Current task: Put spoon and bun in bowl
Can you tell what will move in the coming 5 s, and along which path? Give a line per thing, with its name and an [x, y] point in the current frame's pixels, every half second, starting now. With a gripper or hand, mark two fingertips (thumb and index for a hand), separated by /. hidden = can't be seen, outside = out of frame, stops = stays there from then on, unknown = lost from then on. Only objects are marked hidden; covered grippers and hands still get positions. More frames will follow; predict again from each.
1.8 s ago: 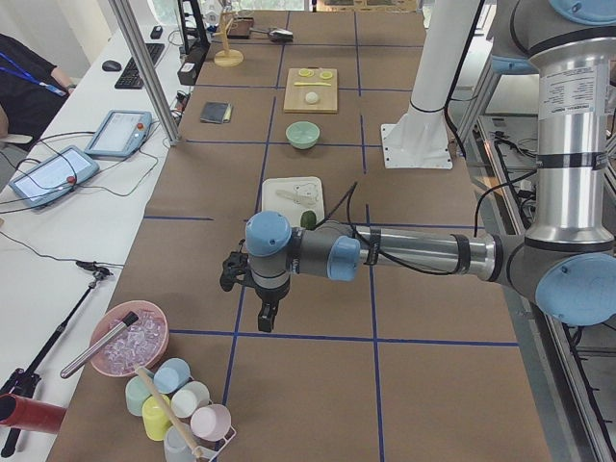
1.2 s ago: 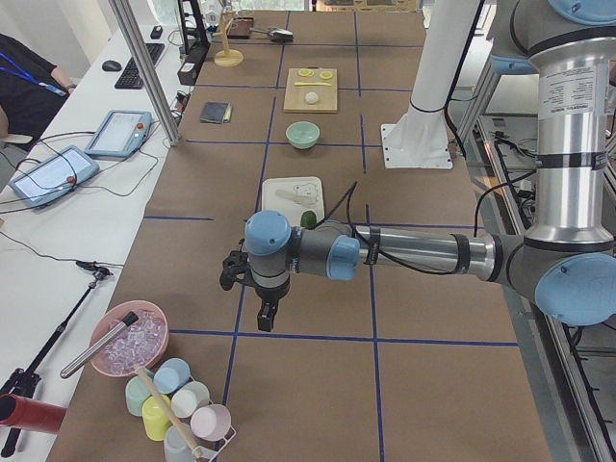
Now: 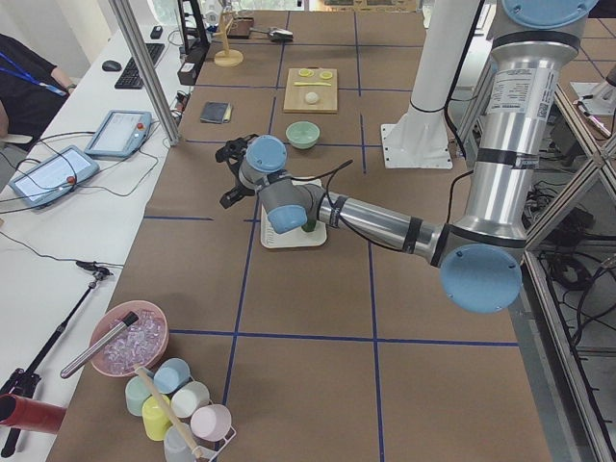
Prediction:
white spoon: hidden hidden [295, 197] [295, 197] [295, 197] [292, 183] [289, 166] [286, 149] [294, 138] stops
robot's left gripper: [228, 207]/[252, 191] [256, 194]/[275, 176] [267, 194]/[281, 179] [279, 200]/[290, 187] [285, 200]/[293, 190] [287, 196]/[289, 194] [283, 178]/[284, 174] [281, 151]/[280, 148] [294, 141]/[292, 138] [296, 139]/[294, 135] [300, 143]/[295, 128]

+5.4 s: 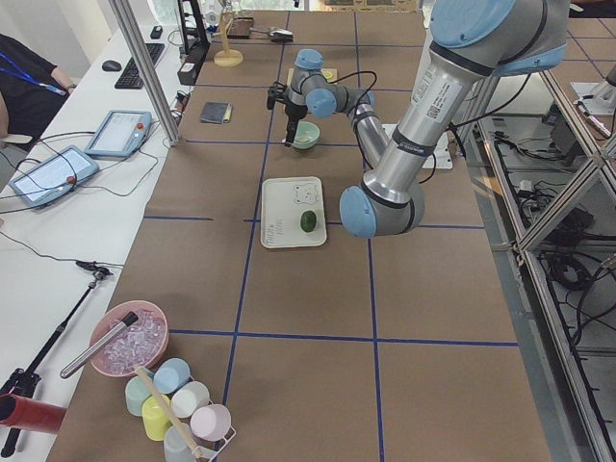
white round bun: hidden hidden [312, 97] [312, 97] [312, 97] [312, 97] [312, 97] [311, 97] [310, 96] [306, 102] [300, 111]
human hand on the left: outside outside [5, 69]/[2, 66] [7, 68]/[3, 63] [12, 71]/[7, 65] [24, 80]/[16, 75] [34, 88]/[24, 84] [37, 89]/[26, 86] stops
robot's left gripper: [287, 147]/[290, 130] [244, 193]/[258, 175] [235, 274]/[251, 247] [267, 319]/[278, 286] [268, 325]/[279, 291] [268, 323]/[279, 290] stops
robot's right gripper: [297, 6]/outside [295, 20]/[294, 16] [303, 36]/[301, 31] [312, 59]/[310, 51] [312, 83]/[311, 73] [312, 96]/[310, 85] [312, 99]/[310, 88] [311, 98]/[310, 93] [310, 96]/[310, 95] [306, 98]/[306, 97] [299, 113]/[299, 113]

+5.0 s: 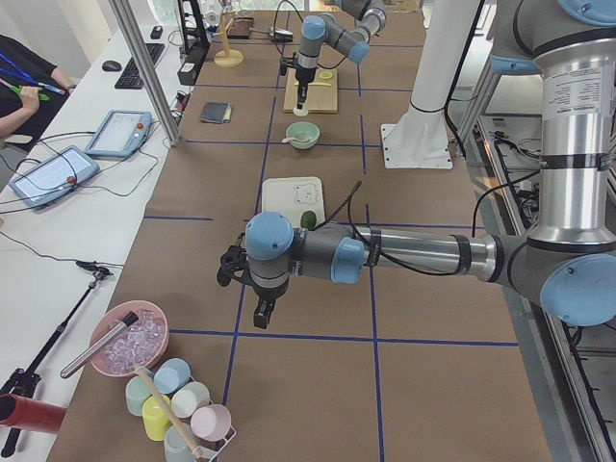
white round bun: [300, 111] [301, 119] [301, 127] [301, 134] stops
robot's left gripper: [265, 320]/[277, 287] [265, 321]/[277, 288] [265, 321]/[277, 288] [265, 321]/[277, 287] [267, 323]/[278, 289] [271, 328]/[281, 294] [280, 334]/[290, 300] stops
robot's right gripper: [299, 113]/[299, 112] [300, 125]/[300, 124] [300, 131]/[300, 129] [300, 135]/[301, 125] [287, 115]/[289, 104] [279, 68]/[278, 57] [292, 24]/[286, 13] [315, 6]/outside stops

